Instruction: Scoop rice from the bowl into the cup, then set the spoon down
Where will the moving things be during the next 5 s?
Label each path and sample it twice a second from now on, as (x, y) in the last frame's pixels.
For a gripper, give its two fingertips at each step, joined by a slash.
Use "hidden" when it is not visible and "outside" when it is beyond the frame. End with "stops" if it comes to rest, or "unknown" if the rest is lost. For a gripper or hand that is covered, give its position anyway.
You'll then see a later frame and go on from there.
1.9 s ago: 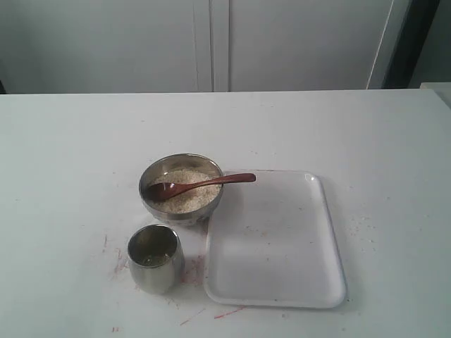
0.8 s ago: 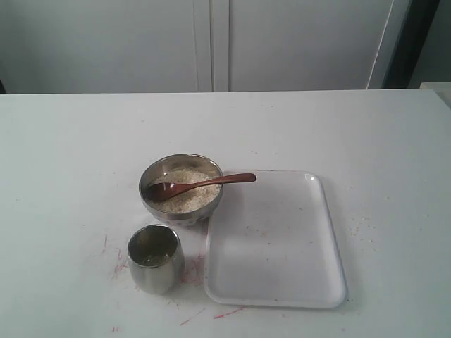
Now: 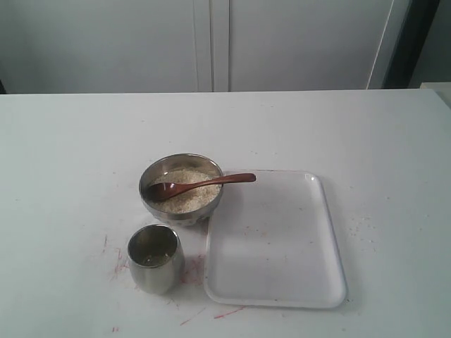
robot's right gripper: outside (415, 117)/(415, 117) (285, 168)/(285, 168) (261, 155)/(261, 155) (271, 150)/(271, 150) (256, 172)/(260, 163) (241, 187)/(244, 153) (241, 199)/(240, 166) (236, 197)/(237, 165) (237, 199)/(238, 174) (238, 209)/(239, 184)

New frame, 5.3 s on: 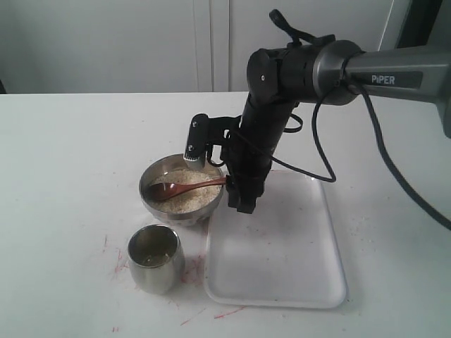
brown wooden spoon: (199, 186) (202, 172) (204, 158) hidden hidden hidden (222, 180) hidden (225, 190) (218, 186) (206, 188)
robot's right gripper: (235, 208)/(236, 185) (233, 201)/(235, 193) (238, 187)/(243, 180) (258, 174)/(264, 162) (266, 163)/(268, 150) (256, 163)/(255, 152) (248, 170)/(245, 159) (242, 184)/(240, 173) (232, 192)/(233, 180) (239, 205)/(245, 195) (246, 195)/(252, 185)

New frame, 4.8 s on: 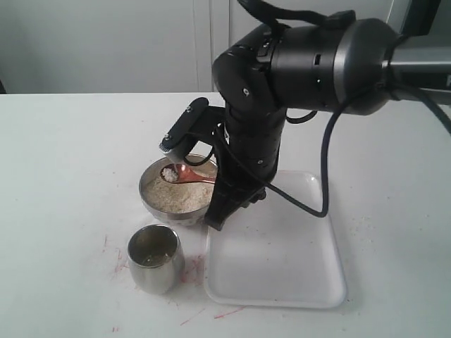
brown wooden spoon: (211, 181) (198, 199) (186, 217) (205, 264) (203, 254) hidden hidden hidden hidden hidden hidden
robot's right gripper: (242, 202)/(248, 192) (269, 183)/(276, 172) (239, 228)/(247, 212) (257, 300)/(264, 281) (251, 272)/(256, 255) (252, 259)/(256, 243) (254, 241)/(256, 225) (256, 225)/(255, 209) (256, 215)/(253, 200) (257, 197)/(252, 182) (253, 192)/(248, 178)

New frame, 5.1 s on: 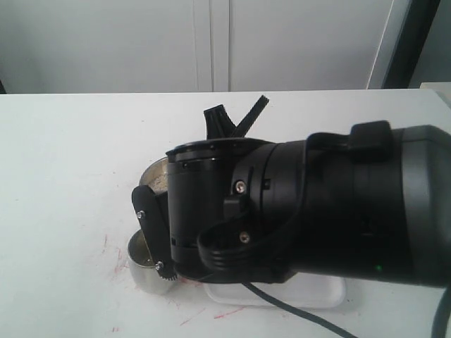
brown wooden spoon: hidden hidden hidden hidden hidden hidden (286, 200) (271, 219) (270, 222) (275, 215) (273, 221)
robot's right gripper: (251, 192)/(246, 178) (250, 181)/(244, 167) (250, 176)/(243, 163) (238, 184)/(230, 170) (258, 183)/(263, 168) (301, 321)/(319, 318) (288, 227)/(302, 228) (262, 260)/(275, 260) (262, 257)/(275, 257) (275, 253)/(288, 253) (270, 257)/(282, 257)

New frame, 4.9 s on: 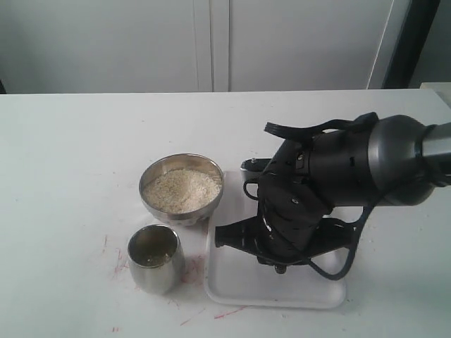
brown wooden spoon: (273, 221) (272, 222) (269, 222) (266, 220) (265, 238) stops
robot's right gripper: (271, 259)/(283, 259) (273, 262)/(286, 261) (271, 261)/(283, 260) (265, 258)/(279, 257) (265, 245)/(281, 242) (319, 292)/(319, 292) (331, 309)/(331, 309) (323, 258)/(323, 258) (294, 175)/(294, 175) (418, 153)/(418, 153) (420, 192)/(420, 192)

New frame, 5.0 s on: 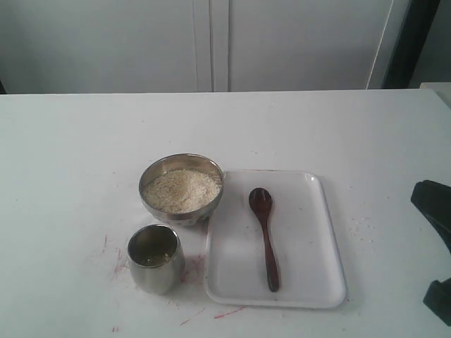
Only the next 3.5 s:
robot's right gripper: (420, 192)/(420, 192) outside (450, 229)/(450, 229) outside outside stops

